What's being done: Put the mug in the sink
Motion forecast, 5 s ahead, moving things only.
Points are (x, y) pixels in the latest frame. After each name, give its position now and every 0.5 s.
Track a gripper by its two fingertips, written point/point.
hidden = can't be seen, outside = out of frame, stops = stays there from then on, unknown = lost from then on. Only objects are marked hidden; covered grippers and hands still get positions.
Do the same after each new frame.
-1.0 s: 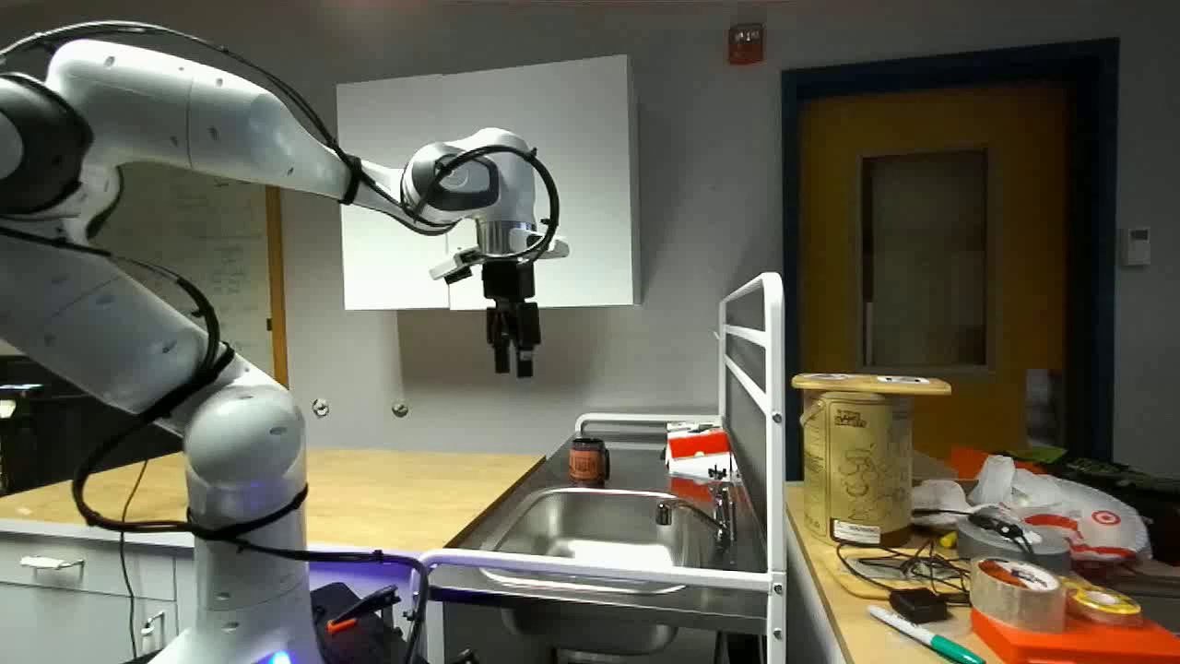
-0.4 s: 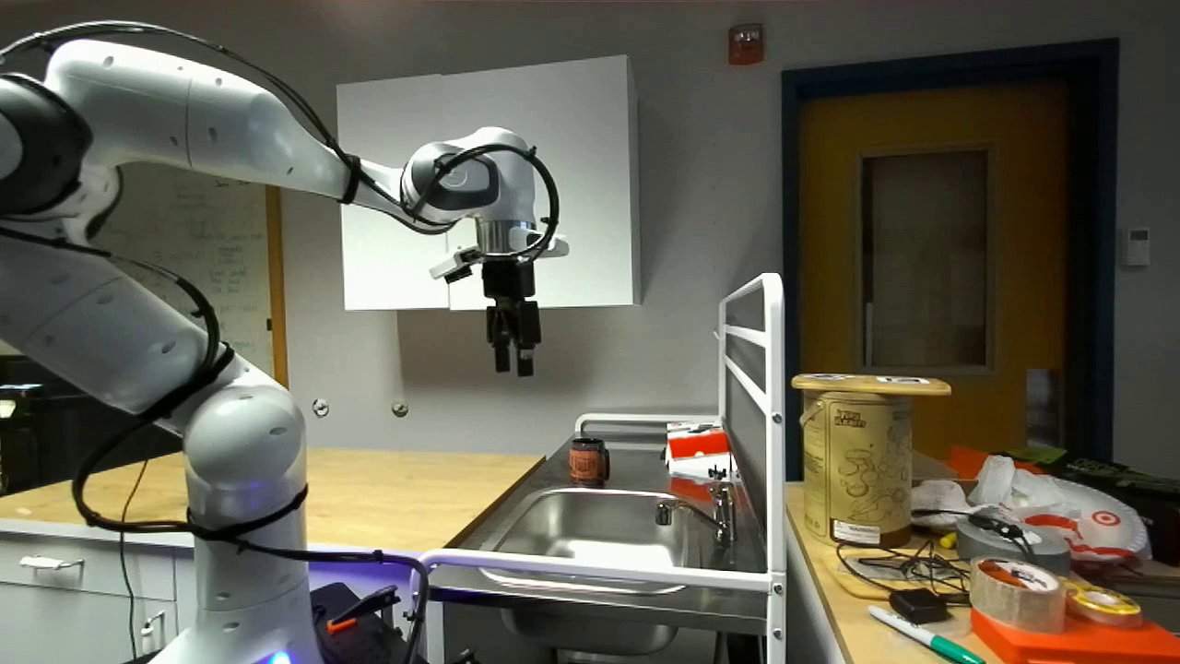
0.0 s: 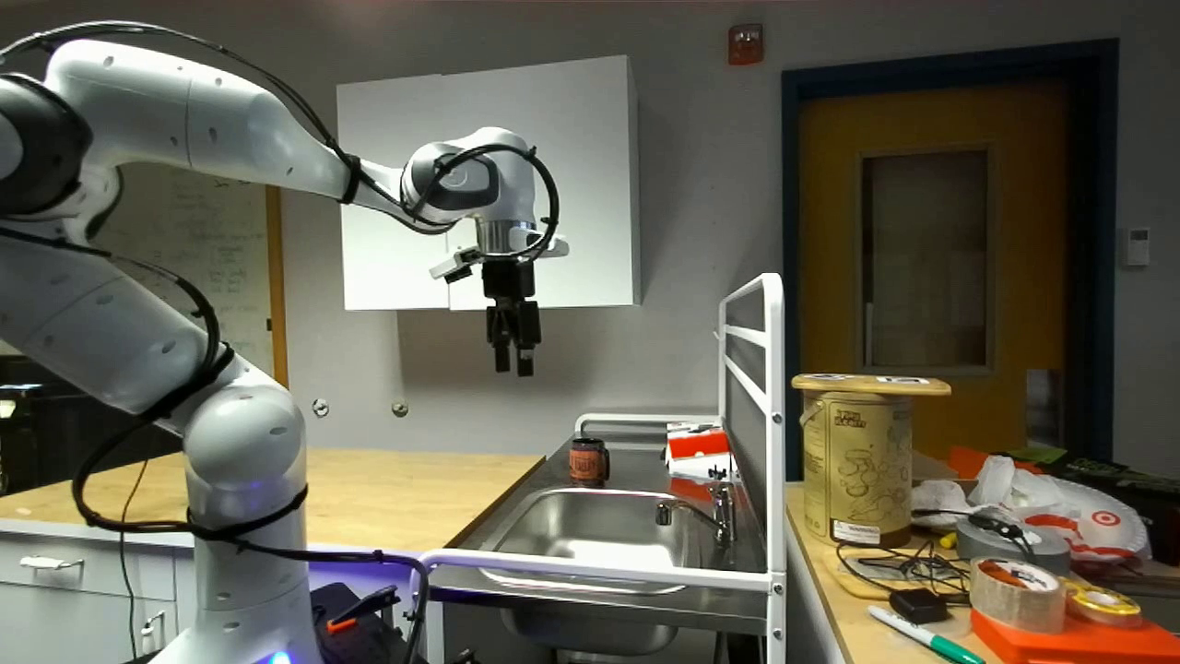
gripper: (526, 375)/(504, 372) (526, 376)/(504, 372) (551, 389)/(528, 386) (587, 391)/(563, 391) (604, 392)/(582, 392) (593, 411)/(570, 411) (594, 437)/(571, 436) (602, 442)/(580, 438) (608, 453)/(587, 449) (601, 471)/(590, 468) (595, 462)/(593, 462)

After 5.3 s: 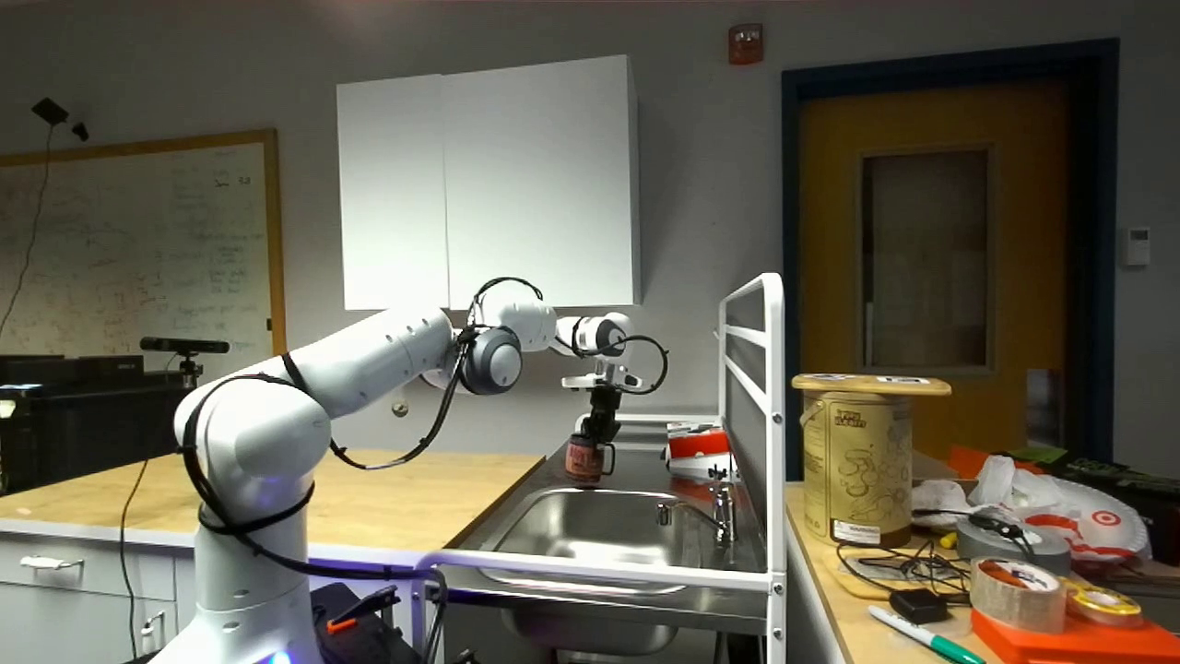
black and orange mug: (586, 459) (620, 455) (654, 452) (665, 458) (662, 472) (660, 484) (662, 485) (655, 489) (632, 511) (609, 535) (588, 555)
gripper: (596, 458)/(593, 457) (617, 445)/(615, 445) (664, 445)/(662, 445) (673, 457)/(672, 457) (668, 472)/(667, 472) (664, 486)/(663, 485) (667, 488)/(666, 487) (660, 490)/(659, 489) (626, 530)/(626, 529) (598, 563)/(599, 562) (583, 564)/(584, 562)

